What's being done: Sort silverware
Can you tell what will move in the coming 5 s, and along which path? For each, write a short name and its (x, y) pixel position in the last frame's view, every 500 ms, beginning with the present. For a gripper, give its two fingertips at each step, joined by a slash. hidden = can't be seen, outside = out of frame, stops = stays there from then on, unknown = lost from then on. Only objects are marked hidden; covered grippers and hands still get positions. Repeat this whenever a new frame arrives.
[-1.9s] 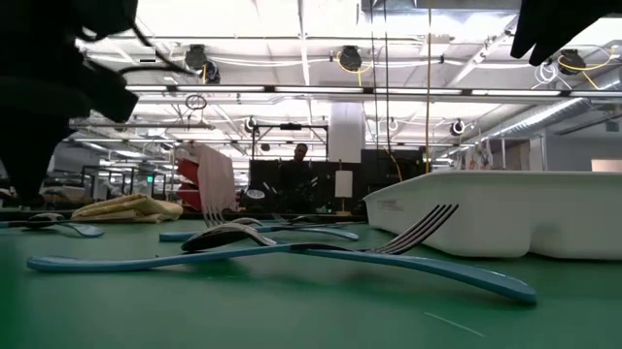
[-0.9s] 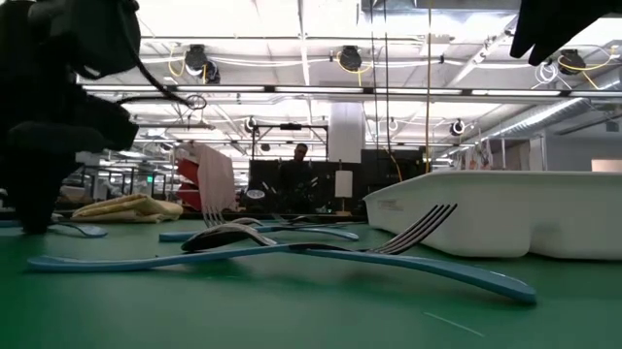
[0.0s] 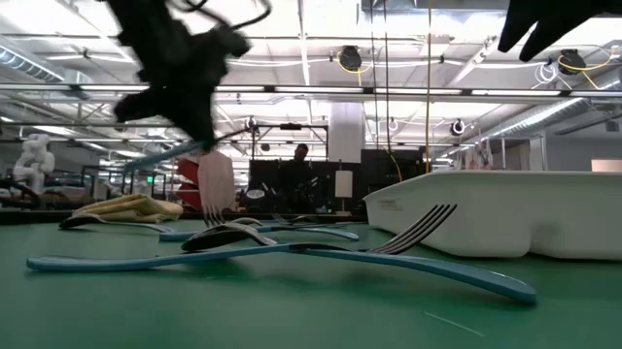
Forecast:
blue-handled knife: (190, 147) (232, 125) (266, 108) (265, 108) (265, 108) (266, 107) (279, 97) stops
robot's left gripper: (212, 151)/(216, 149) (285, 104)/(288, 102) (279, 110)/(281, 108) (279, 110)/(282, 108) (279, 110)/(282, 108) (280, 109)/(283, 106) (292, 98)/(295, 95) (292, 98)/(295, 95) (292, 98)/(295, 95) (298, 91)/(300, 88) (296, 93)/(298, 90)
robot's right gripper: (501, 54)/(521, 61) (513, 114)/(527, 113) (464, 156)/(465, 156) (449, 177)/(449, 177) (463, 199)/(463, 199) (467, 168)/(467, 168) (486, 155)/(486, 155) (475, 190)/(475, 190) (482, 187)/(482, 187) (484, 168)/(484, 168) (496, 198)/(496, 198)

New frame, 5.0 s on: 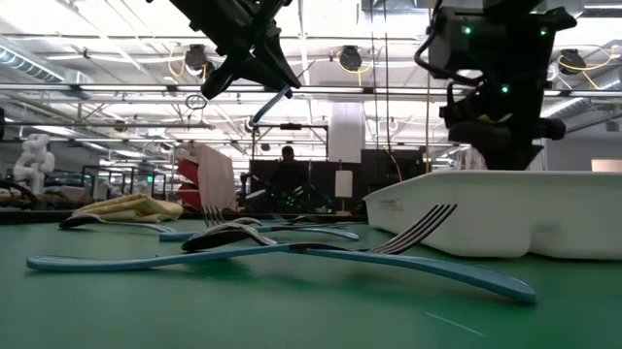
blue-handled knife: (282, 94) (287, 90) (360, 66) (464, 56) (536, 92) (551, 118) (554, 166) hidden hidden hidden hidden
robot's left gripper: (296, 93)/(298, 90) (298, 90)/(301, 87) (349, 65)/(351, 60) (459, 59)/(462, 54) (523, 94)/(527, 89) (530, 122)/(534, 118) (547, 160)/(551, 155) (556, 194)/(561, 189) (570, 188)/(588, 167) outside (348, 49)/(360, 38)
robot's right gripper: (496, 198)/(496, 198) (496, 181)/(496, 181) (483, 50)/(483, 50) (495, 43)/(495, 43) (499, 40)/(499, 40) (500, 40)/(500, 40) (499, 40)/(499, 40) (498, 40)/(498, 40) (495, 38)/(495, 38) (495, 33)/(497, 34) (499, 21)/(500, 23)

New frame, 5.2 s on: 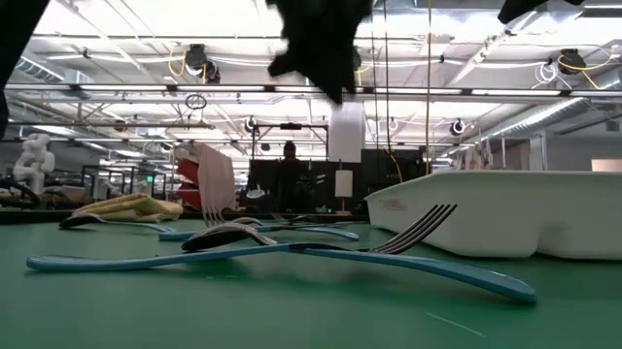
blue-handled knife: (260, 230) (260, 230) (260, 230) (260, 230) (260, 230) (259, 227) (262, 193) (335, 155) (407, 118) (479, 80) (515, 120)
blue-handled fork: (225, 230) (225, 230) (225, 230) (225, 230) (225, 230) (225, 226) (247, 208) (256, 218) (265, 228) (274, 238) (274, 238)
robot's left gripper: (340, 106)/(352, 98) (308, 177)/(318, 172) (316, 196)/(330, 194) (319, 223)/(334, 223) (313, 249)/(320, 252) (318, 236)/(323, 238) (310, 201)/(315, 202) (315, 169)/(321, 169) (397, 89)/(405, 83) (461, 81)/(468, 72) (505, 115)/(514, 105)

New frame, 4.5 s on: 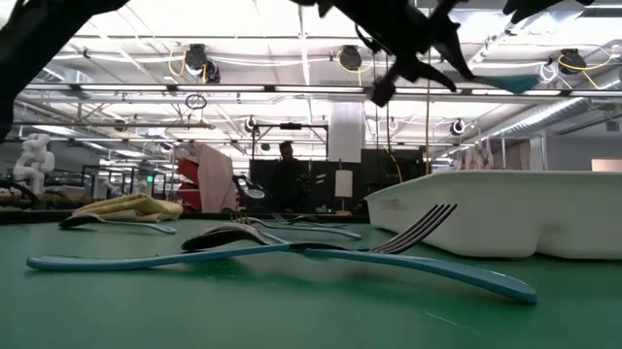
blue-handled knife: (479, 80) (515, 120) (544, 151) hidden hidden hidden hidden hidden hidden hidden hidden
blue-handled spoon: (294, 220) (294, 220) (294, 220) (294, 220) (294, 220) (294, 220) (294, 220) (294, 220) (292, 219) (318, 137) (413, 55)
robot's left gripper: (461, 81)/(468, 72) (505, 115)/(514, 105) (519, 144)/(529, 134) (523, 164)/(546, 141) (537, 80)/(563, 47) (333, 122)/(348, 119) (291, 178)/(302, 179) (278, 221)/(287, 224) (279, 228)/(279, 228) (309, 153)/(310, 152) (433, 36)/(434, 35)

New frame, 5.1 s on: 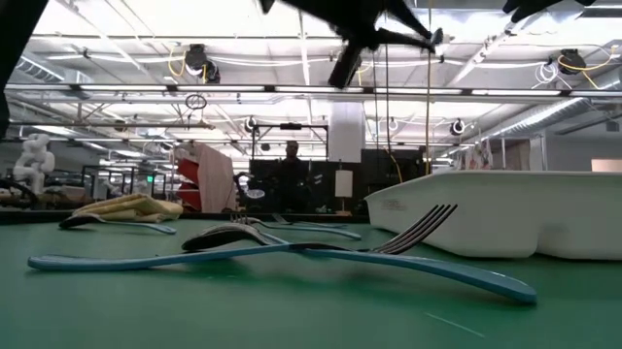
blue-handled spoon: (117, 224) (117, 224) (117, 224) (117, 224) (117, 224) (117, 224) (118, 224) (122, 223) (126, 223) (248, 169) (370, 116)
robot's left gripper: (439, 47)/(439, 46) (410, 125)/(411, 123) (426, 178)/(428, 176) (420, 190)/(431, 173) (420, 89)/(429, 69) (235, 127)/(241, 120) (118, 181)/(113, 181) (104, 221)/(96, 223) (107, 235)/(107, 235) (249, 135)/(249, 135) (367, 29)/(367, 29)

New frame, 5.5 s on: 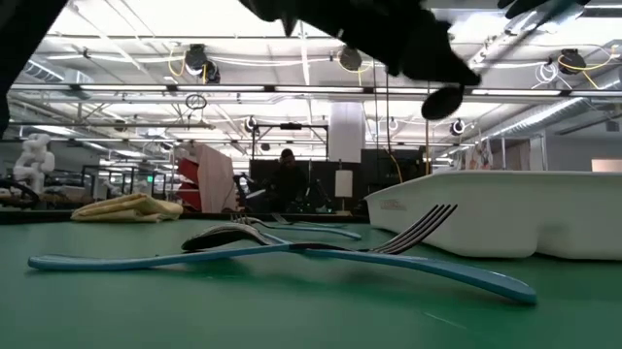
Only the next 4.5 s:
blue-handled spoon: (492, 62) (545, 124) (572, 129) (570, 116) (568, 159) (583, 171) hidden hidden hidden hidden
robot's left gripper: (477, 79)/(477, 79) (537, 141)/(537, 141) (604, 144)/(604, 144) (578, 110)/(578, 110) (569, 149)/(569, 149) (587, 171)/(587, 171) (609, 175)/(605, 181) (600, 169)/(592, 185) (441, 37)/(444, 44) (304, 32)/(299, 22)

